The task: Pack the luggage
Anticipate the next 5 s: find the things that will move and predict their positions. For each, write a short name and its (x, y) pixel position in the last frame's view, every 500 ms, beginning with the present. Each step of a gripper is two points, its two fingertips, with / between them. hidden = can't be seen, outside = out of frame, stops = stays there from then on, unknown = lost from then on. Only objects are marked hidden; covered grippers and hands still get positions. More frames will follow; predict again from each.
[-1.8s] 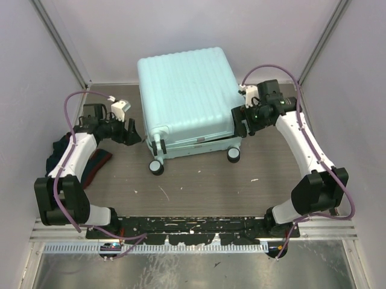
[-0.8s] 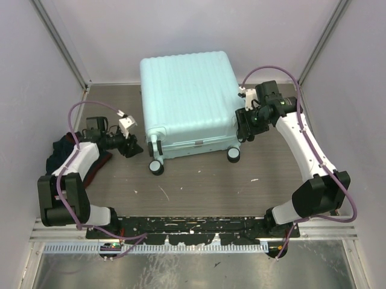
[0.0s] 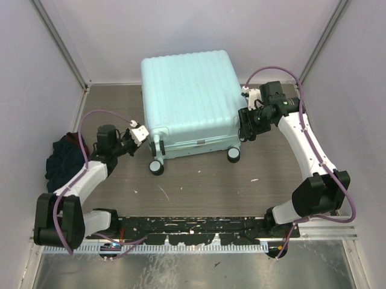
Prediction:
light blue hard-shell suitcase: (191, 105) (191, 105) (191, 106) (195, 104) (200, 102) (201, 102) (202, 102) (203, 101) (203, 101) (204, 100) (197, 104)
robot's left gripper: (145, 139)/(146, 140) (146, 150)/(146, 150) (154, 156)/(154, 156) (164, 159)/(164, 159) (171, 154)/(171, 154) (193, 154)/(193, 154) (199, 150)/(199, 150) (204, 150)/(204, 150) (203, 151)/(203, 152) (206, 148)/(206, 148) (185, 153)/(185, 153)
robot's right gripper: (240, 137)/(251, 134) (239, 137)/(250, 134) (240, 137)/(251, 134) (245, 135)/(256, 132) (250, 132)/(261, 129) (250, 133)/(261, 130) (253, 132)/(264, 129) (257, 130)/(269, 128) (255, 131)/(267, 128) (259, 125)/(271, 122) (239, 137)/(250, 137)

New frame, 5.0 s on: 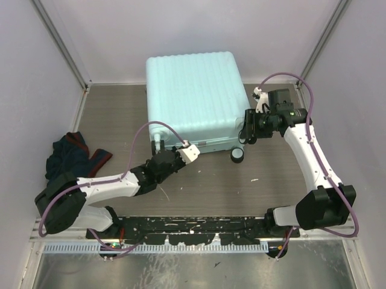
robot's left gripper: (185, 153)/(185, 153) (194, 149)/(201, 161) (176, 155)/(184, 176) (147, 141)/(160, 156) (154, 142)/(168, 156) (156, 134)/(170, 148) (150, 130)/(166, 143) (148, 132)/(163, 144) (148, 136)/(163, 149) (169, 133)/(166, 158) (193, 137)/(179, 155)
robot's right gripper: (239, 137)/(250, 137) (245, 131)/(256, 130) (247, 130)/(257, 129) (253, 126)/(263, 125) (261, 120)/(280, 114) (229, 149)/(241, 140) (203, 152)/(214, 145) (200, 149)/(206, 145) (203, 146)/(203, 146) stops

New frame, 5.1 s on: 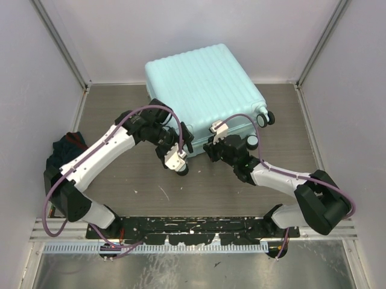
light blue hard-shell suitcase: (201, 101) (203, 101) (213, 102) (213, 102) (213, 102) (213, 102) (212, 103) (209, 103) stops
robot's left gripper: (193, 138)/(178, 155) (196, 151)/(190, 156) (178, 151)/(178, 151) (199, 144)/(185, 161) (223, 142)/(208, 158) (222, 144)/(214, 152) (215, 146)/(207, 154) (210, 147)/(203, 154) (206, 147)/(198, 155) stops
robot's right gripper: (205, 146)/(205, 146) (208, 147)/(208, 146) (227, 145)/(227, 145) (226, 146)/(226, 145) (226, 145)/(226, 145) (226, 145)/(226, 145) (227, 149)/(227, 149) (219, 151)/(219, 151) (215, 153)/(215, 153) (205, 158)/(205, 158) (224, 150)/(224, 150)

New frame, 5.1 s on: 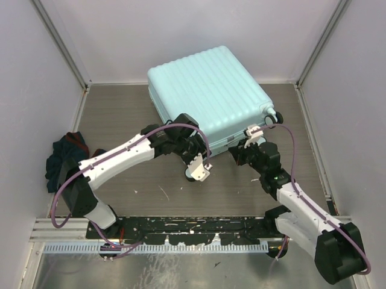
light blue hard-shell suitcase: (207, 104) (206, 106) (204, 109) (202, 112) (196, 112) (186, 111) (184, 110) (184, 110) (180, 112) (171, 113) (191, 114)
robot's left gripper: (205, 147)/(198, 155) (196, 149)/(188, 157) (186, 152)/(178, 159) (178, 153)/(169, 160) (171, 154)/(162, 160) (164, 154)/(155, 161) (162, 154)/(149, 175) (135, 121)/(148, 141) (112, 110)/(125, 102) (126, 98)/(135, 96) (156, 83)/(166, 86)
robot's right gripper: (230, 148)/(230, 148) (249, 142)/(249, 142) (264, 140)/(264, 140) (265, 133)/(265, 132) (250, 117)/(250, 117) (235, 107)/(238, 105) (239, 93)/(250, 87) (230, 104)/(241, 98) (222, 117)/(233, 107) (212, 150)/(221, 136) (216, 164)/(225, 151)

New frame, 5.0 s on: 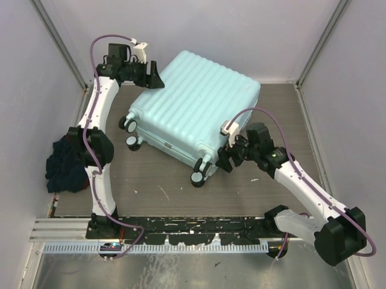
light blue hard-shell suitcase: (193, 114) (184, 109) (184, 109) (184, 109) (184, 109) (184, 109) (184, 109) (186, 110) (189, 112) (191, 114) (192, 116)
robot's left gripper: (156, 83)/(166, 86) (137, 92)/(153, 100) (129, 123)/(146, 132) (130, 133)/(146, 141) (131, 145)/(147, 155) (150, 152)/(163, 168) (163, 150)/(173, 162) (165, 152)/(170, 161) (155, 154)/(159, 164) (139, 150)/(141, 160) (135, 147)/(136, 157)
robot's right gripper: (215, 164)/(224, 151) (190, 162)/(198, 149) (213, 149)/(223, 140) (204, 155)/(212, 147) (201, 150)/(203, 148) (201, 148)/(201, 148) (203, 148)/(203, 148) (215, 143)/(215, 143) (228, 146)/(229, 146) (240, 150)/(240, 150) (254, 151)/(254, 151)

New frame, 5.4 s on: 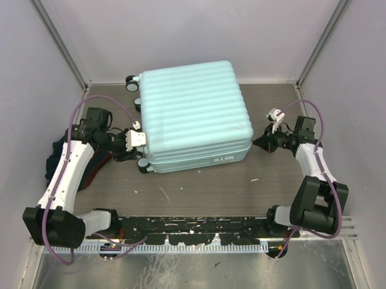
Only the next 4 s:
light blue hard-shell suitcase: (193, 118) (190, 116) (188, 117) (173, 120) (173, 118) (173, 115) stops
robot's left gripper: (135, 147)/(136, 157) (133, 144)/(133, 154) (124, 131)/(131, 152) (123, 113)/(138, 116) (136, 103)/(146, 104) (152, 106)/(165, 115) (171, 133)/(181, 155) (177, 135)/(183, 154) (178, 136)/(182, 154)
robot's right gripper: (254, 141)/(254, 141) (248, 133)/(248, 133) (242, 136)/(242, 136) (227, 149)/(227, 148) (223, 156)/(223, 156) (194, 161)/(194, 160) (191, 160)/(191, 159) (193, 158)/(193, 157) (217, 142)/(218, 142)

